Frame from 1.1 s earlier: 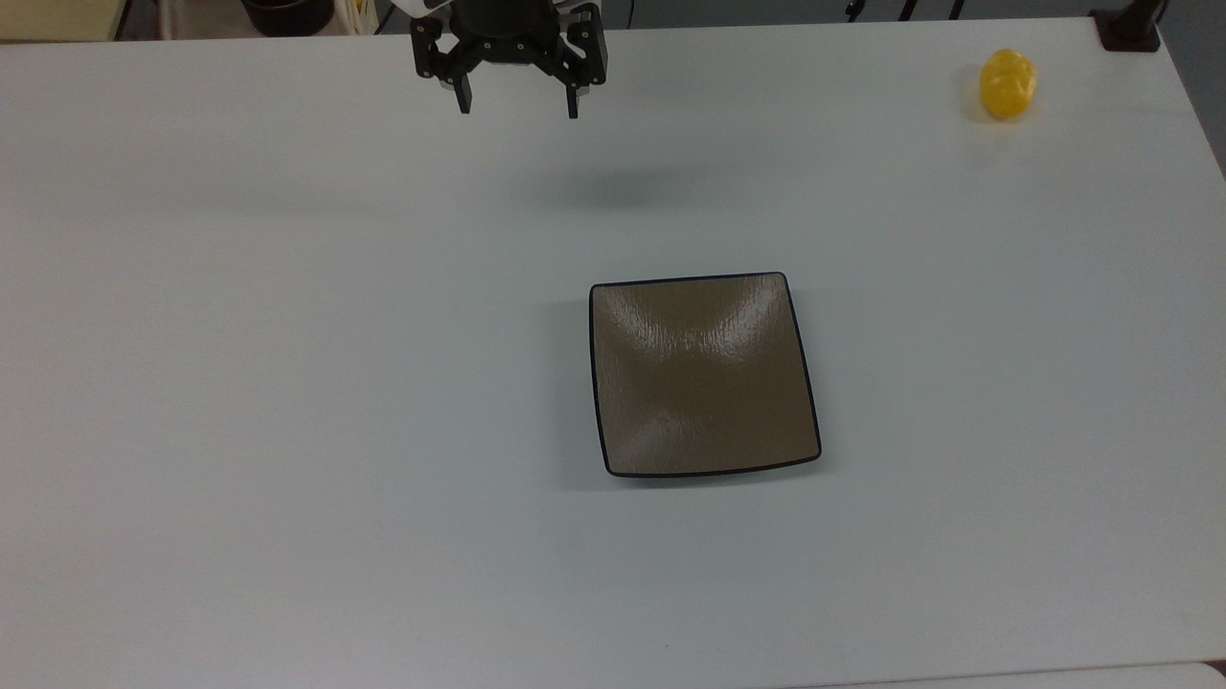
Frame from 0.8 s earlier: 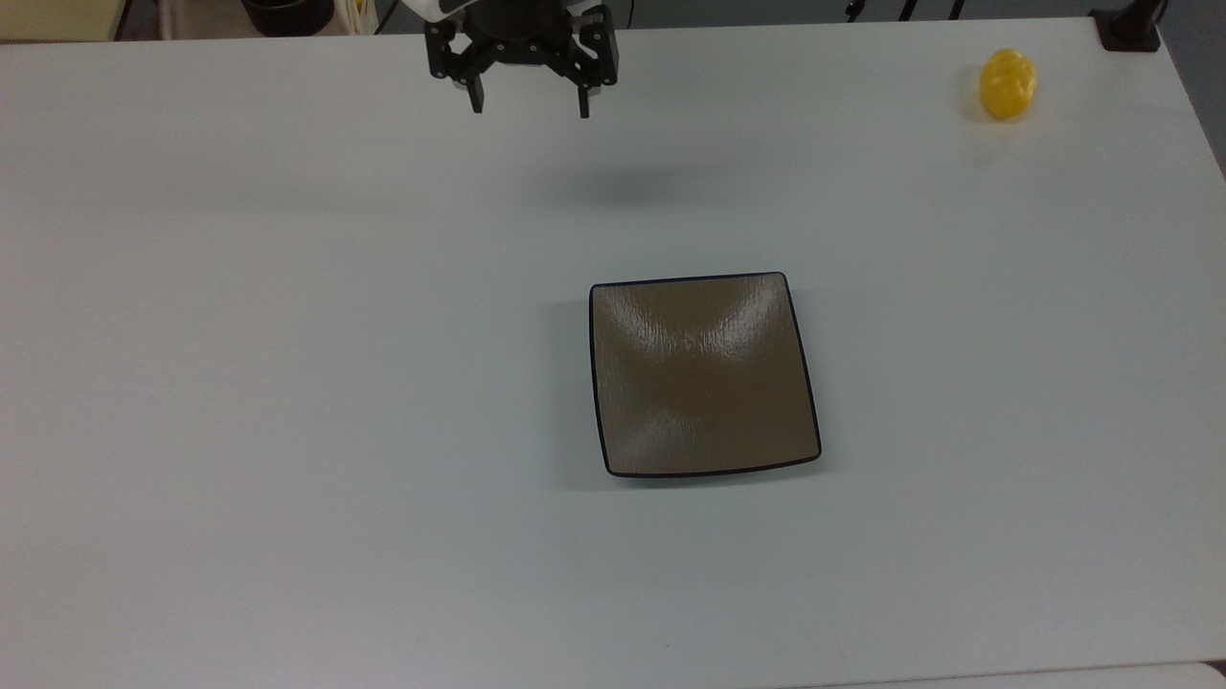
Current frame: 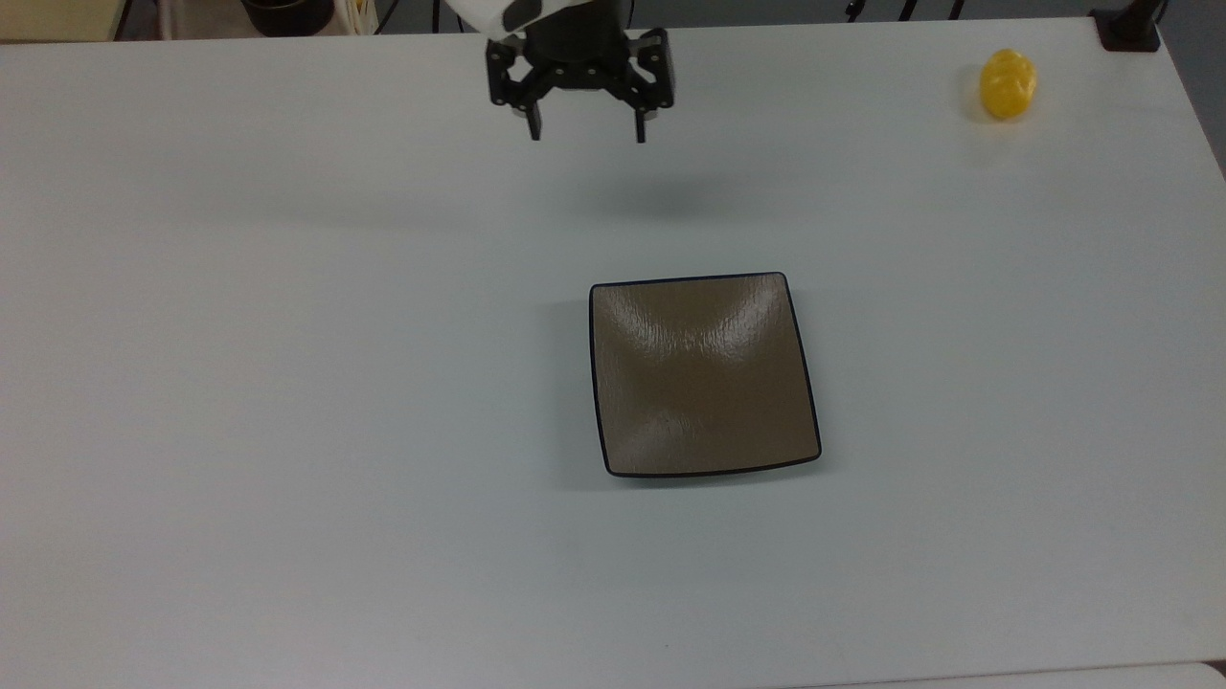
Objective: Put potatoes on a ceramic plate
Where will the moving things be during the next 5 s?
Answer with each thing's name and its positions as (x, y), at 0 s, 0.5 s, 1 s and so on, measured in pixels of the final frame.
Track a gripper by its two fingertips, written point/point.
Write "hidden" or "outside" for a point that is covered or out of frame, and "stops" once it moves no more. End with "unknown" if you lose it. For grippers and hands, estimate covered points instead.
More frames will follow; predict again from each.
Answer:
yellow potato: (1008, 84) (1008, 84) (1008, 84) (1008, 84) (1008, 84) (1008, 84) (1004, 85) (1002, 91) (1008, 101) (1029, 98) (1023, 107)
gripper: (544, 133)/(640, 136) (676, 113)/(771, 111) (812, 67)/(905, 57) (904, 51)/(993, 36) (946, 64)/(1028, 47) (960, 68)/(1037, 52) (963, 78)/(1036, 61) (971, 92)/(1028, 78) (983, 96)/(1030, 83) (1005, 91)/(1056, 78) (1001, 95)/(1059, 83)

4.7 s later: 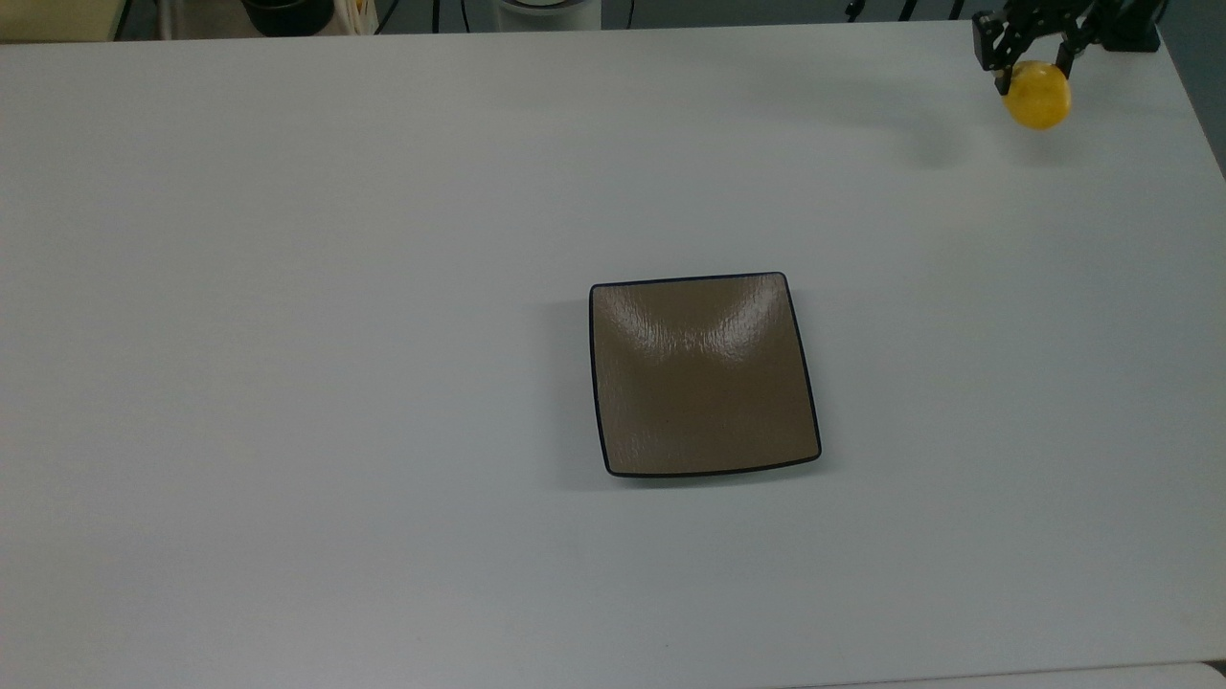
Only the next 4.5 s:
yellow potato: (1038, 96) (1013, 114) (880, 198) (776, 270) (712, 357) (678, 388) (691, 367) stops
gripper: (1008, 91)/(1061, 78) (984, 105)/(1045, 95) (835, 191)/(899, 194) (749, 252)/(809, 261) (708, 283)/(786, 298) (705, 280)/(794, 296) (668, 233)/(755, 250) (560, 123)/(653, 129) (482, 84)/(578, 96) (427, 98)/(521, 109)

